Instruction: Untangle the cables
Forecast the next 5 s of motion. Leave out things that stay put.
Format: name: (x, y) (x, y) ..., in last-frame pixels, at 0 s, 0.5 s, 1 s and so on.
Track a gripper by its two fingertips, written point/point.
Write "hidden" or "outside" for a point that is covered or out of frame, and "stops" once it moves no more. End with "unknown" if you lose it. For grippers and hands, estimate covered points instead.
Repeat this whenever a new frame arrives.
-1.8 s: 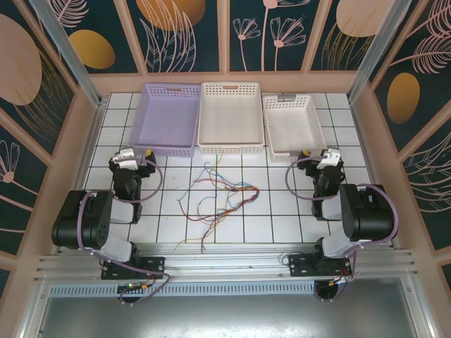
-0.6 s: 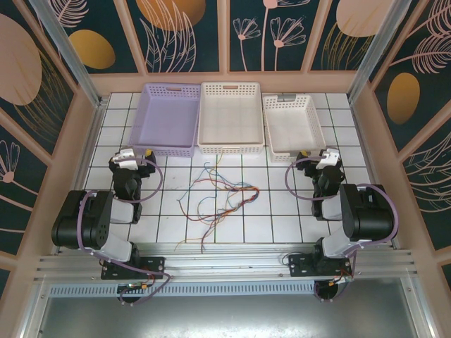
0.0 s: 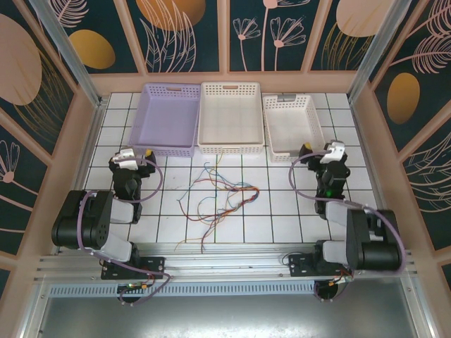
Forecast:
tangled multicolored cable bundle: (220, 201) (220, 201) (220, 201) (220, 201) (220, 201) (220, 201) (220, 200) (222, 199) (222, 196) (218, 194) (220, 189)
red cable: (223, 198) (223, 198) (223, 198) (223, 198) (223, 198) (223, 198) (223, 198) (225, 196) (224, 194) (219, 192) (221, 187)
robot's left gripper: (121, 154)/(146, 151) (121, 154)/(146, 151) (121, 154)/(146, 151) (115, 148)/(142, 143) (118, 138)/(140, 127) (126, 151)/(147, 141) (127, 154)/(148, 144) (130, 154)/(149, 144) (131, 154)/(150, 144) (134, 154)/(153, 145) (144, 152)/(162, 146)
robot's right gripper: (309, 144)/(333, 148) (309, 128)/(331, 133) (286, 143)/(306, 150) (282, 147)/(304, 153) (262, 165)/(284, 170) (253, 195)/(272, 200) (256, 195)/(270, 199) (255, 189)/(265, 192) (255, 186)/(258, 187) (249, 185)/(250, 185) (248, 173)/(249, 173)

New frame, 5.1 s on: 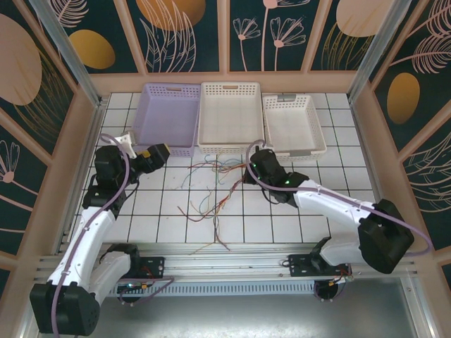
tangled multicolored cable bundle: (221, 188) (223, 177) (223, 179) (224, 183) (225, 187) (224, 188) (223, 189) (221, 186) (221, 184) (217, 178) (213, 176)
red cable: (222, 185) (223, 174) (221, 176) (221, 180) (221, 183) (220, 183) (219, 183) (218, 180) (218, 179) (213, 170) (210, 169)
yellow cable: (224, 195) (226, 186) (225, 187) (227, 191) (228, 194) (227, 194) (225, 194) (225, 191) (224, 190) (220, 185) (216, 184)
large cream plastic basket: (231, 117) (231, 117) (231, 117) (232, 120) (233, 123) (233, 124) (233, 126) (233, 126) (233, 126) (231, 128) (225, 128)
robot's left gripper: (149, 152)/(166, 146) (176, 153)/(190, 151) (203, 169)/(218, 170) (206, 164)/(222, 167) (213, 164)/(226, 168) (217, 165)/(225, 167) (222, 165)/(222, 165) (218, 164)/(218, 164) (211, 162)/(211, 162) (200, 150)/(200, 150) (196, 156)/(196, 156)
robot's right gripper: (250, 168)/(250, 168) (242, 149)/(243, 148) (236, 150)/(236, 150) (230, 154)/(231, 154) (227, 157)/(228, 157) (225, 159)/(226, 159) (224, 159)/(224, 159) (227, 161)/(227, 161) (230, 160)/(231, 160) (229, 163)/(238, 161) (229, 171)/(240, 173)

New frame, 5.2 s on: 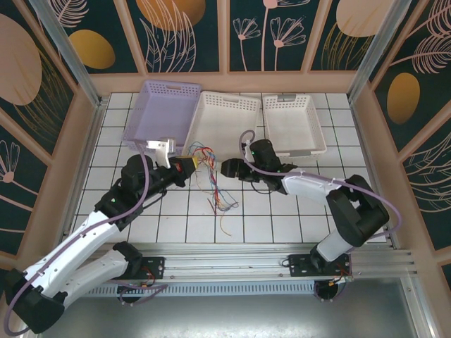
tangled multicolored cable bundle: (212, 177) (217, 181) (223, 185) (227, 187) (227, 176) (227, 165) (228, 158) (228, 164) (228, 171) (241, 177) (258, 178)
red cable: (209, 170) (215, 175) (220, 180) (224, 181) (225, 170) (226, 158) (227, 150) (227, 157) (227, 163) (239, 170) (256, 168)
yellow cable: (215, 185) (220, 187) (224, 189) (228, 189) (228, 180) (228, 171) (227, 165) (227, 170) (226, 176) (241, 179) (258, 179)
purple plastic basket: (163, 117) (158, 116) (153, 114) (149, 113) stops
large cream plastic basket: (222, 128) (217, 124) (212, 121) (208, 117) (210, 116) (212, 116) stops
robot's left gripper: (196, 158)/(196, 158) (200, 167)/(200, 167) (210, 174)/(210, 174) (225, 180)/(225, 180) (230, 173)/(230, 173) (220, 148)/(220, 148) (214, 144)/(214, 144) (212, 150)/(212, 150) (214, 155)/(214, 155) (204, 161)/(204, 161) (193, 157)/(193, 157)
robot's right gripper: (222, 169)/(233, 171) (216, 156)/(227, 160) (214, 148)/(225, 153) (215, 145)/(225, 150) (224, 139)/(234, 145) (246, 130)/(256, 135) (241, 172)/(249, 171) (232, 179)/(239, 177) (226, 177)/(230, 175) (248, 172)/(248, 172) (271, 174)/(271, 174)

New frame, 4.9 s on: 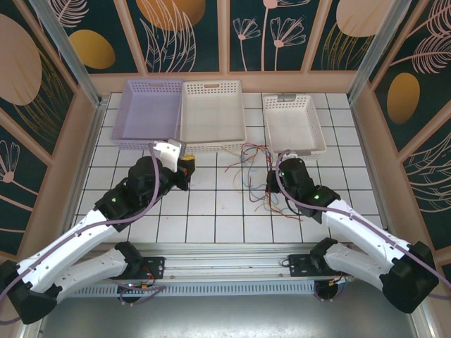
tangled multicolored cable bundle: (259, 179) (254, 176) (241, 185) (237, 188) (235, 181) (233, 172) (231, 163) (230, 168) stops
red cable: (257, 169) (251, 165) (239, 176) (236, 179) (234, 172) (233, 163) (232, 154) (231, 156) (227, 154) stops
yellow cable: (259, 180) (252, 176) (241, 188) (238, 192) (236, 185) (234, 176) (232, 168) stops
robot's left gripper: (194, 158)/(194, 158) (203, 163)/(211, 168) (212, 165)/(225, 178) (213, 166)/(225, 176) (212, 166)/(221, 174) (216, 160)/(216, 160) (221, 140)/(221, 140) (220, 139)/(220, 139) (217, 137)/(217, 137) (214, 137)/(214, 137) (212, 136)/(212, 136)
robot's right gripper: (270, 174)/(270, 174) (259, 171)/(259, 171) (246, 180)/(246, 180) (243, 184)/(243, 184) (243, 184)/(243, 184) (245, 179)/(246, 179) (248, 178)/(258, 174) (242, 204)/(250, 199) (239, 205)/(247, 200) (241, 211)/(248, 205) (241, 210)/(250, 206)

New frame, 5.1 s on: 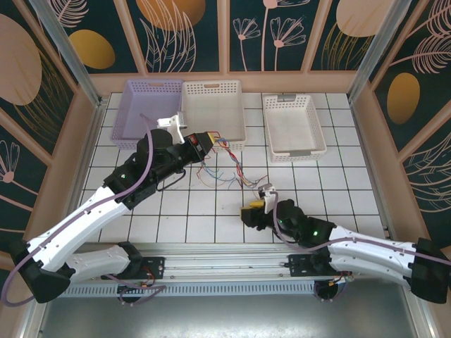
tangled multicolored cable bundle: (228, 168) (226, 168) (226, 168) (226, 168) (225, 168) (225, 168) (220, 169) (219, 175) (236, 179) (237, 181) (227, 178)
red cable: (228, 154) (225, 154) (226, 155) (226, 155) (225, 154) (224, 154) (219, 156) (203, 158) (190, 156) (179, 156) (170, 158)
yellow cable: (230, 170) (228, 170) (228, 170) (228, 170) (228, 169) (228, 168) (225, 170) (233, 175) (263, 177) (280, 180) (296, 183)
robot's left gripper: (212, 136)/(212, 136) (210, 136)/(210, 136) (211, 137)/(211, 137) (212, 138)/(212, 138) (205, 136)/(205, 136) (205, 136)/(205, 136) (198, 137)/(198, 137) (172, 149)/(172, 149) (141, 148)/(141, 148) (125, 146)/(125, 146) (108, 149)/(108, 149)
robot's right gripper: (241, 209)/(250, 204) (252, 201)/(259, 199) (251, 204)/(259, 202) (248, 197)/(257, 195) (254, 188)/(258, 188) (248, 185)/(258, 183) (255, 183)/(256, 183) (276, 184)/(277, 185) (303, 185)/(304, 185) (324, 188)/(324, 188) (337, 194)/(337, 194)

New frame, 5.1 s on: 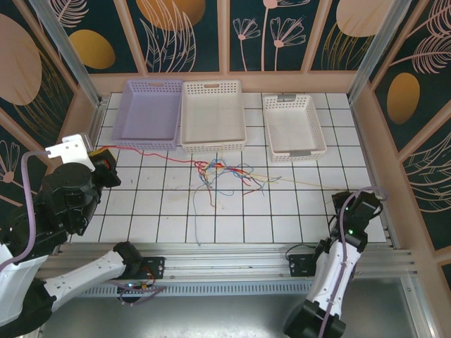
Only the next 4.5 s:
tangled multicolored cable bundle: (223, 177) (216, 185) (207, 191) (213, 190) (218, 192) (220, 194) (220, 194) (220, 194) (221, 193) (237, 191)
red cable: (168, 158) (166, 162) (177, 163) (197, 162) (202, 162) (203, 163) (202, 162) (202, 162) (201, 162) (185, 145)
yellow cable: (300, 184) (300, 182) (283, 174) (278, 173) (288, 172) (294, 172) (294, 172) (294, 172) (294, 172) (302, 173)
robot's left gripper: (106, 149)/(106, 149) (104, 153)/(104, 153) (124, 150)/(124, 150) (177, 144)/(177, 144) (182, 150)/(182, 150) (181, 151)/(181, 151) (179, 150)/(179, 150) (179, 150)/(179, 150) (179, 151)/(179, 151) (160, 144)/(160, 144)
robot's right gripper: (341, 195)/(341, 195) (342, 191)/(342, 191) (330, 170)/(330, 170) (281, 170)/(284, 172) (253, 182)/(263, 184) (216, 195)/(225, 192) (214, 191)/(217, 189) (213, 190)/(222, 187) (215, 191)/(218, 190) (231, 191)/(231, 191)

